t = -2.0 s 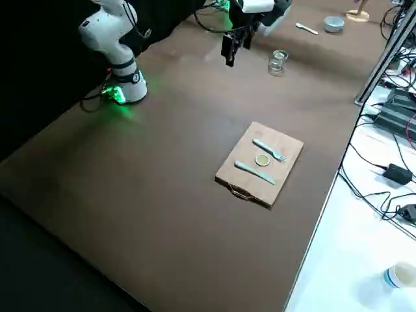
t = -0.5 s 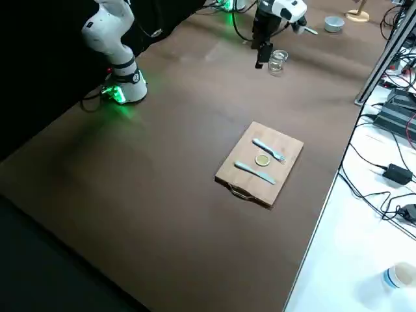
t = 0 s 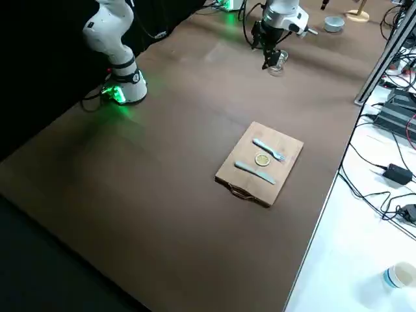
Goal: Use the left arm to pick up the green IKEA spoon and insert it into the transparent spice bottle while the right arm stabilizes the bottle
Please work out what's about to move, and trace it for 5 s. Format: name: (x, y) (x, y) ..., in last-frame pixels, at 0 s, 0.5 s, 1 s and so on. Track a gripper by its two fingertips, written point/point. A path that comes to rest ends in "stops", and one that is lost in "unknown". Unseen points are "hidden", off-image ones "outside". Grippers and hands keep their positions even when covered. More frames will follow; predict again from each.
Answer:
pale green spoon: (306, 29) (306, 29) (306, 29) (306, 29) (306, 29) (307, 28) (309, 28) (310, 27) (312, 22) (312, 18) (311, 18)
robot's left gripper: (322, 8)/(326, 1) (317, 24)/(321, 18) (311, 29)/(315, 24) (310, 33)/(314, 29) (311, 33)/(314, 30) (312, 33)/(314, 31) (312, 33)/(313, 31) (317, 30)/(319, 28) (321, 22)/(322, 20) stops
robot's right gripper: (264, 68)/(255, 50) (269, 65)/(256, 48) (273, 66)/(258, 53) (274, 63)/(258, 54) (271, 69)/(258, 60) (273, 70)/(262, 59) (277, 70)/(265, 61) stops

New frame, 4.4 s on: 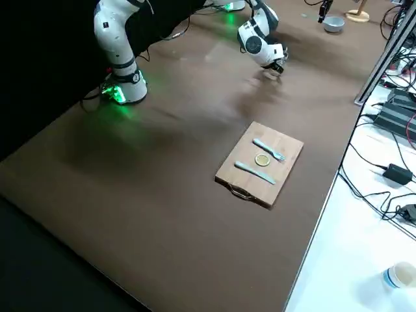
pale green spoon: (313, 18) (312, 18) (311, 17) (312, 16) (317, 15) (320, 16) (315, 25) (310, 35) (307, 39) (305, 42) (303, 45)
robot's left gripper: (319, 22)/(321, 21) (321, 21)/(323, 20) (320, 23)/(322, 23) (314, 19)/(317, 19) (322, 14)/(325, 16) (328, 7)/(331, 11) (321, 17)/(324, 20) (315, 28)/(319, 31) (312, 32)/(316, 35) (309, 33)/(312, 36) (305, 36)/(309, 39)

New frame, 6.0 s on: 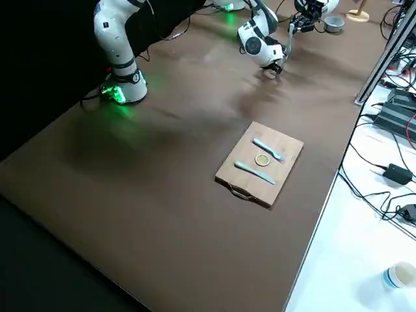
pale green spoon: (289, 42) (281, 43) (280, 47) (278, 51) (276, 54) (274, 57) hidden hidden hidden hidden hidden
robot's left gripper: (292, 28)/(296, 29) (282, 29)/(285, 31) (280, 30)/(284, 32) (279, 33)/(283, 35) (275, 31)/(287, 37) (288, 22)/(302, 29) outside/(322, 10) outside outside outside outside
robot's right gripper: (278, 71)/(268, 64) (278, 71)/(268, 64) (278, 71)/(268, 64) (278, 71)/(268, 64) (278, 71)/(267, 64) (278, 71)/(267, 64) (278, 71)/(266, 64) (279, 74)/(267, 66) (285, 71)/(273, 62) (289, 77)/(277, 66) (287, 80)/(277, 65)

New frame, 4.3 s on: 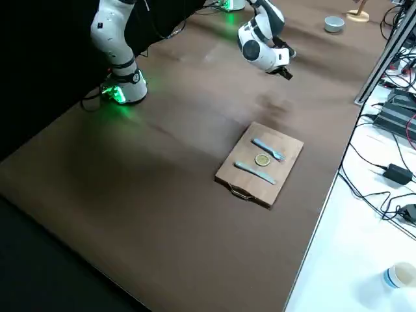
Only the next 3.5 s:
robot's right gripper: (289, 75)/(277, 65) (289, 77)/(279, 64) (286, 83)/(280, 66) (283, 75)/(283, 55) (276, 75)/(278, 58) (267, 72)/(271, 56) (253, 69)/(261, 52) (238, 73)/(250, 55)

